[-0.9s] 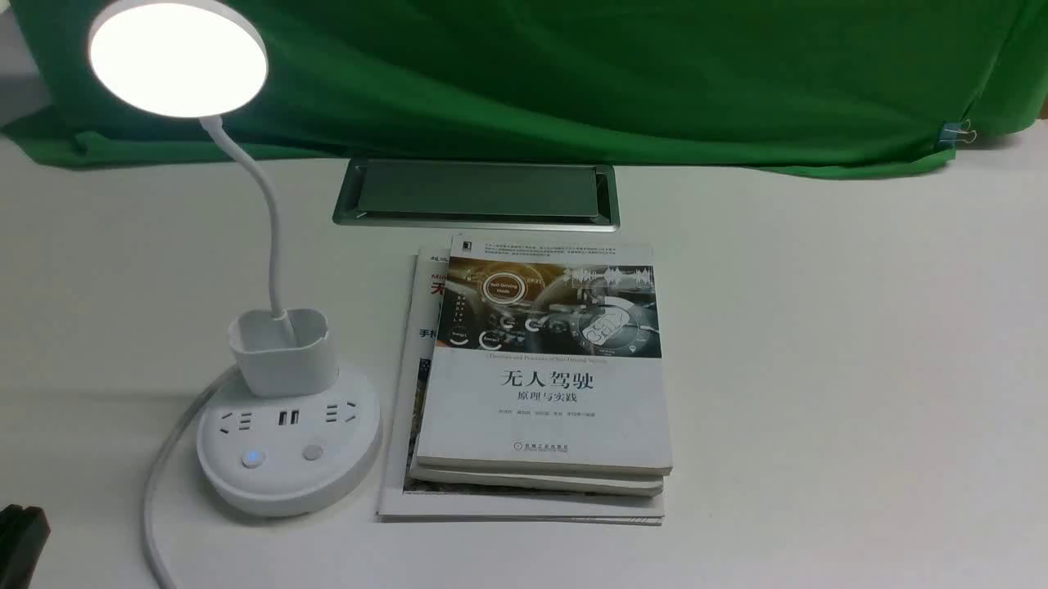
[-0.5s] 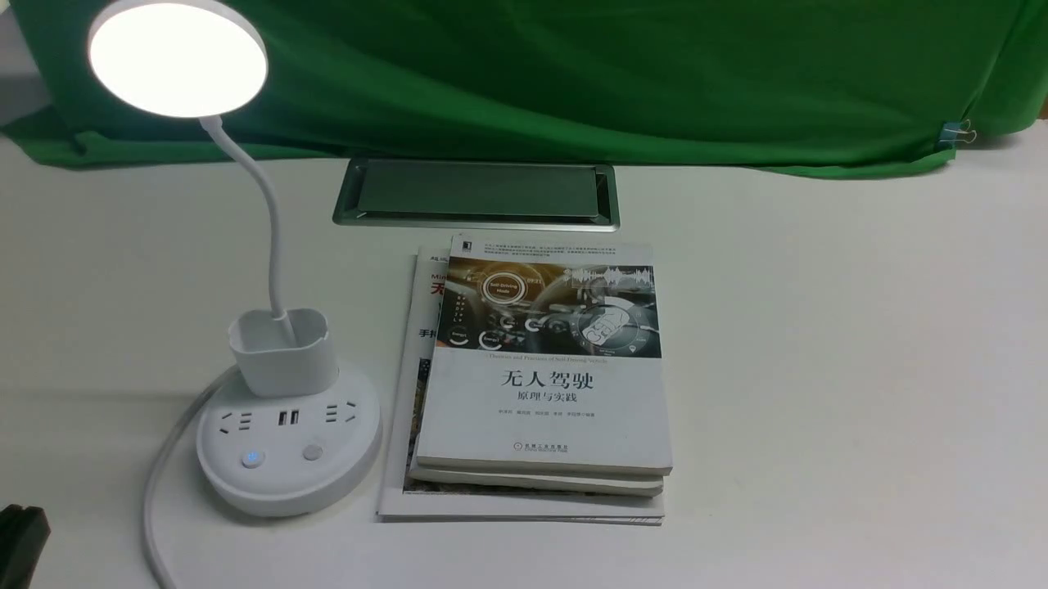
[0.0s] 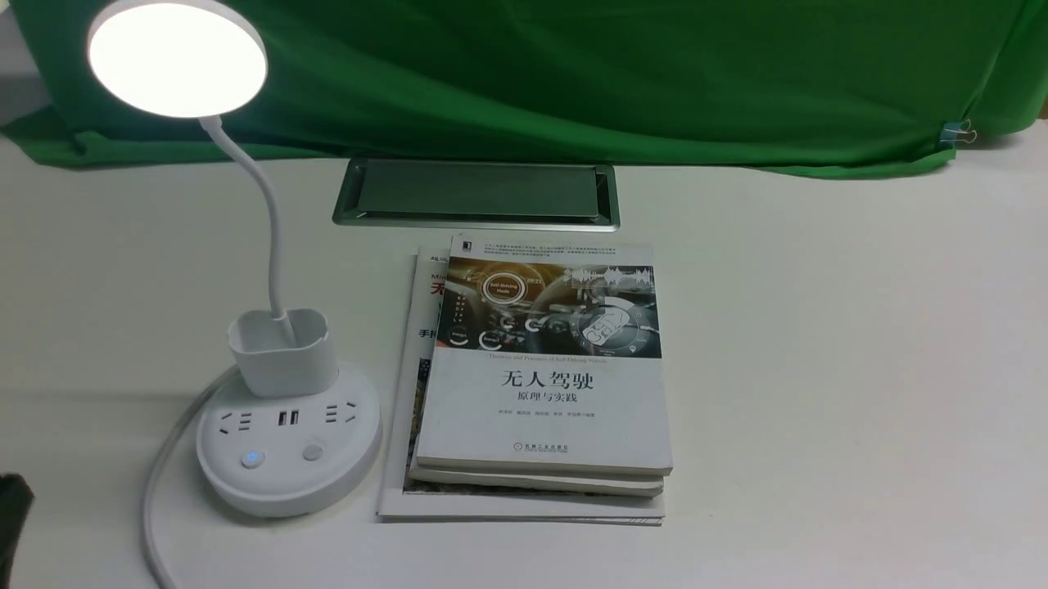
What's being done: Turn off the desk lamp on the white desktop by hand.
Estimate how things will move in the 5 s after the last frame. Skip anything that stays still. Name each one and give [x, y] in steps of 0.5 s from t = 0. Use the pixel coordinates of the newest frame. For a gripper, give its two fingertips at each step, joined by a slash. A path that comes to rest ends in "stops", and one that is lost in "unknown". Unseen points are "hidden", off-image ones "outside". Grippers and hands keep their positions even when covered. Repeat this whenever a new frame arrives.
robot's left gripper: [6, 487]/[10, 488] outside outside [236, 415]/[238, 415] [297, 434]/[299, 435] [318, 444]/[320, 445] [320, 448]/[322, 449] [291, 368]/[293, 368] [226, 42]/[230, 43] [33, 253]/[38, 255] [10, 524]/[14, 524]

